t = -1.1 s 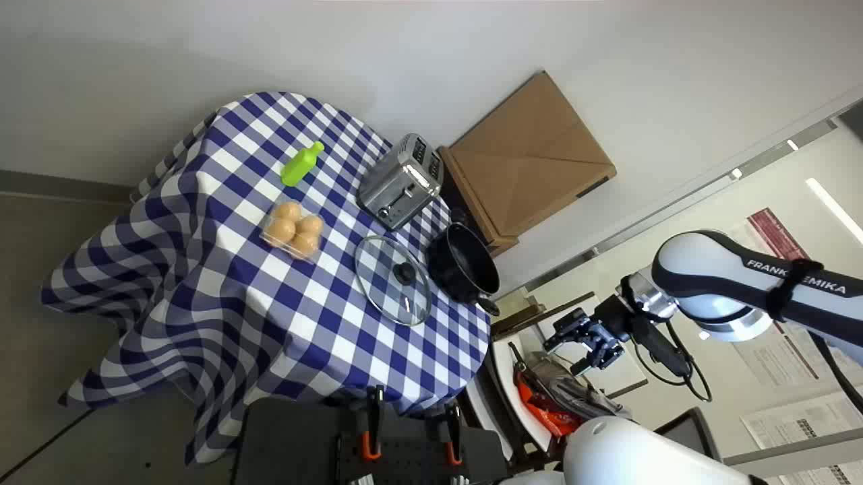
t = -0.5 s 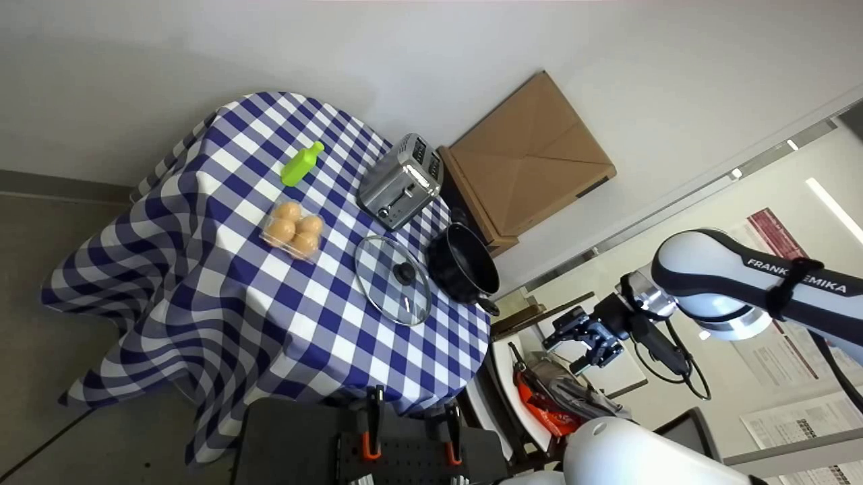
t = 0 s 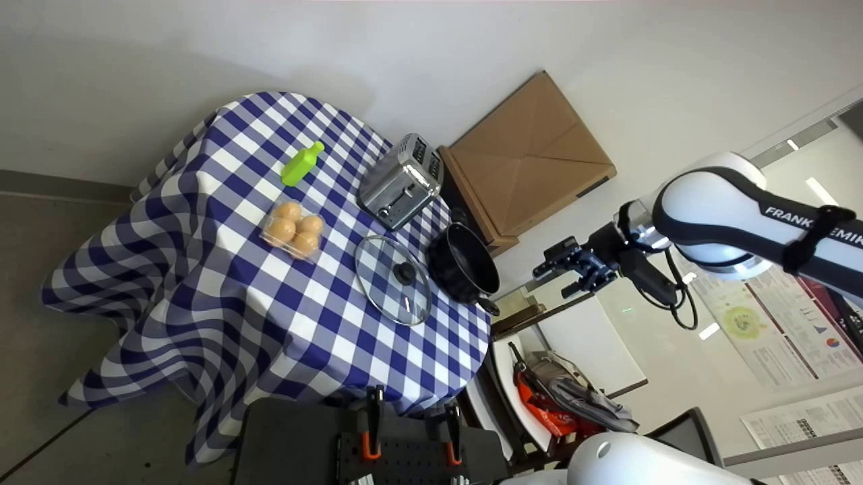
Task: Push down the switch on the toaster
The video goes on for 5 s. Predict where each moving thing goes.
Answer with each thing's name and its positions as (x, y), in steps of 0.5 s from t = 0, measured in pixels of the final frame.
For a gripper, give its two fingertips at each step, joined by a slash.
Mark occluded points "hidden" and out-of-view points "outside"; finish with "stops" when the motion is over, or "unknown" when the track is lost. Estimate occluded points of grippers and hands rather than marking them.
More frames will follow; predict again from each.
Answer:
toaster lever switch: (409, 191) (409, 191) (409, 191) (409, 191) (409, 191) (409, 191) (406, 194) (395, 204) stops
gripper: (563, 296)/(535, 279) (536, 222)/(511, 205) (492, 197)/(484, 193) (452, 194)/(451, 194) (426, 196)/(426, 196) (412, 191)/(412, 191) (404, 197)/(403, 197) (395, 206)/(394, 205) (395, 205)/(394, 205) (402, 208)/(401, 208) (439, 225)/(439, 225)

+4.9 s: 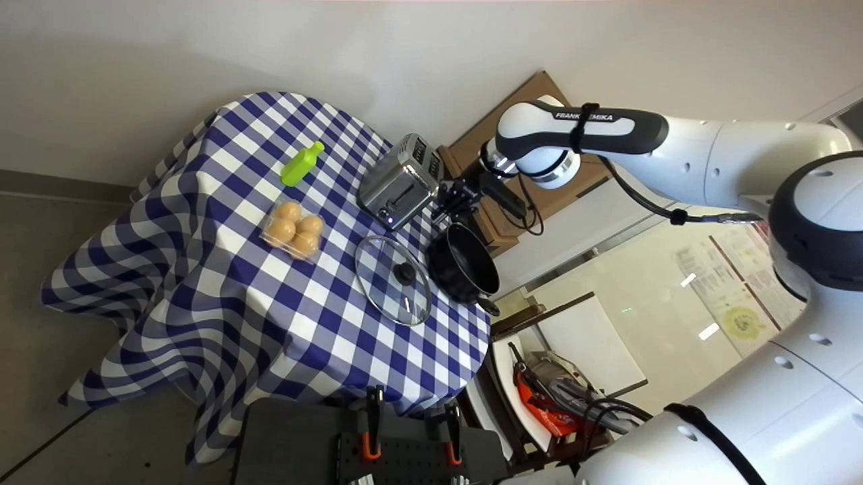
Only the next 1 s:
gripper: (433, 221)/(433, 221) (483, 253)/(474, 247) (522, 269)/(502, 252)

